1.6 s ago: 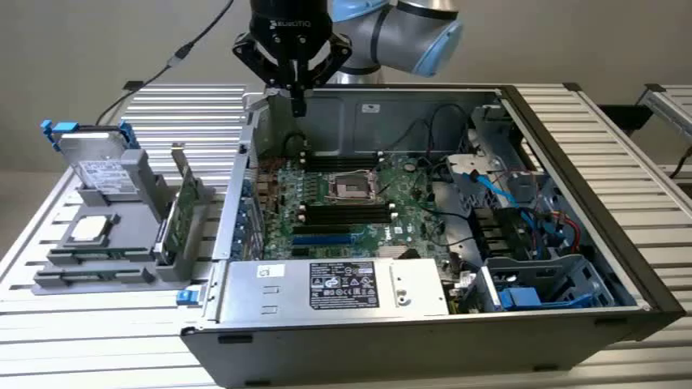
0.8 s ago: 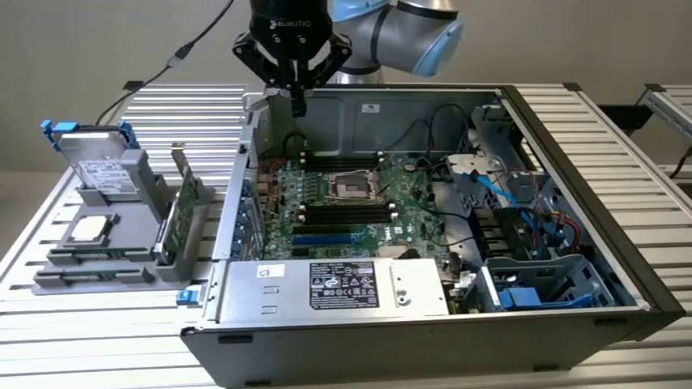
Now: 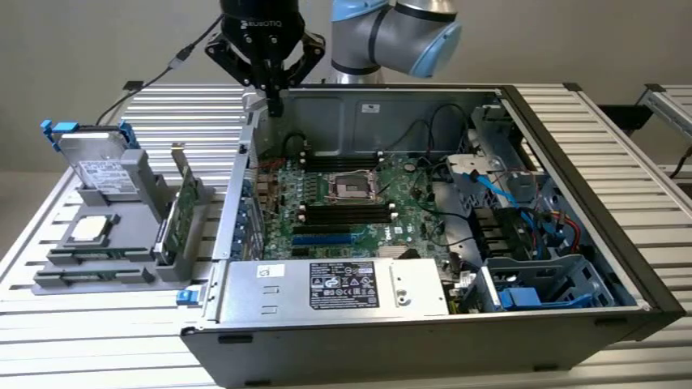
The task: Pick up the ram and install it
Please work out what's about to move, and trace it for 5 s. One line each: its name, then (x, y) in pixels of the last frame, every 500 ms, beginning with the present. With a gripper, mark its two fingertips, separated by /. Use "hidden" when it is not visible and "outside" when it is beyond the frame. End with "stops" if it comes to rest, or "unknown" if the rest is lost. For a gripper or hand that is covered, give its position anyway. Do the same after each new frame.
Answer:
gripper: (278, 111)/(278, 111) (260, 111)/(259, 111) (240, 111)/(240, 111) (221, 111)/(221, 111) (201, 112)/(201, 112) (182, 112)/(182, 112) (162, 112)/(162, 112) (143, 113)/(143, 113) (125, 116)/(125, 116) (113, 119)/(112, 119) (101, 122)/(101, 122)

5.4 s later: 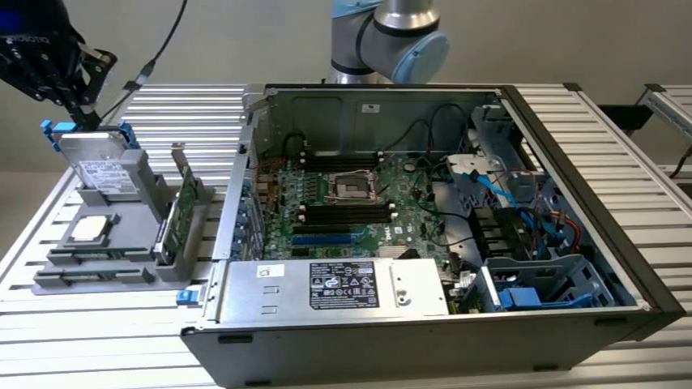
gripper: (92, 125)/(91, 125) (80, 129)/(80, 129) (69, 138)/(69, 138) (61, 150)/(61, 150) (55, 159)/(55, 159) stops

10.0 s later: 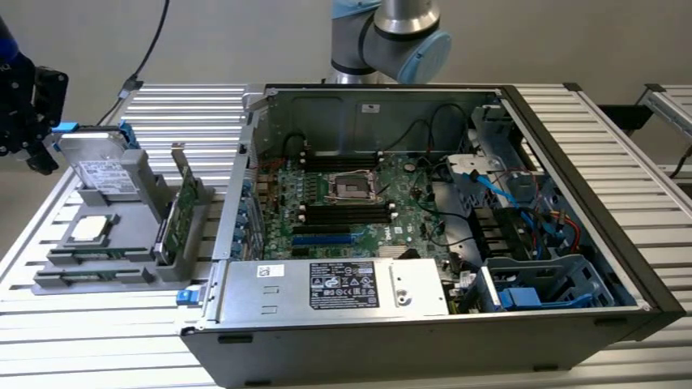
gripper: (46, 167)/(46, 167) (46, 168)/(46, 168) (47, 169)/(47, 169) (47, 170)/(47, 170) (48, 172)/(48, 172) (49, 172)/(48, 173) (54, 166)/(43, 179) (57, 168)/(42, 187) (56, 173)/(41, 193) (58, 179)/(43, 198) (61, 184)/(47, 204)

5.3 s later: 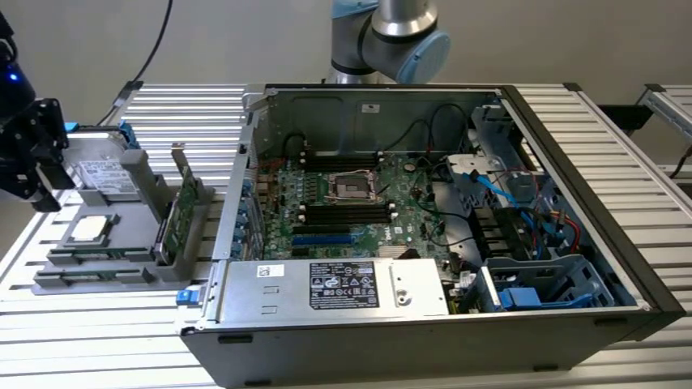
gripper: (63, 187)/(50, 207) (66, 193)/(54, 212) (70, 197)/(58, 217) (72, 202)/(61, 222) (76, 207)/(65, 226) (79, 212)/(69, 231) (80, 219)/(71, 239) (81, 229)/(71, 249) (83, 236)/(73, 256) (87, 240)/(78, 260) (92, 244)/(84, 264)

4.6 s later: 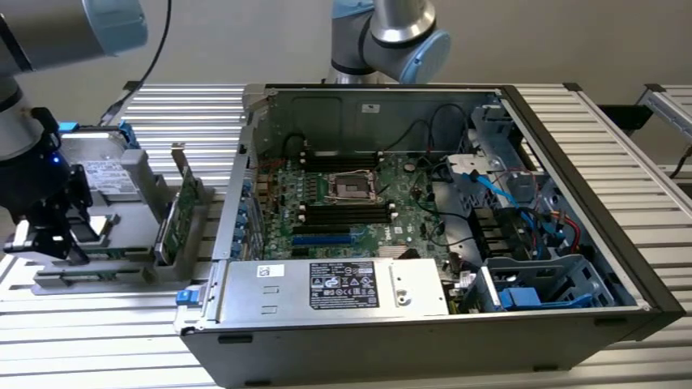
gripper: (88, 241)/(79, 261) (94, 245)/(85, 265) (98, 249)/(90, 270) (100, 255)/(92, 275) (103, 260)/(95, 280) (105, 263)/(98, 283) (106, 265)/(99, 283) (103, 273)/(102, 276) stops

